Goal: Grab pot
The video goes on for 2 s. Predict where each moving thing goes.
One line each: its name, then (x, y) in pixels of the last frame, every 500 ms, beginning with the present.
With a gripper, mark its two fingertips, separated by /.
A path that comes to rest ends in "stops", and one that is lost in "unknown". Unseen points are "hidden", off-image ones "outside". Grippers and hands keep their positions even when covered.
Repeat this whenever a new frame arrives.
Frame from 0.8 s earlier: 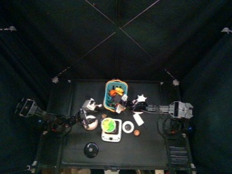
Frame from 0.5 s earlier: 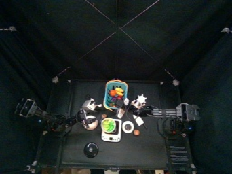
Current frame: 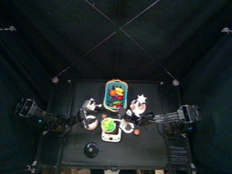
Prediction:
right gripper: (116, 127)/(117, 119) (112, 130)/(112, 121) (113, 129)/(112, 123) (113, 128)/(113, 124) (113, 128)/(113, 125)

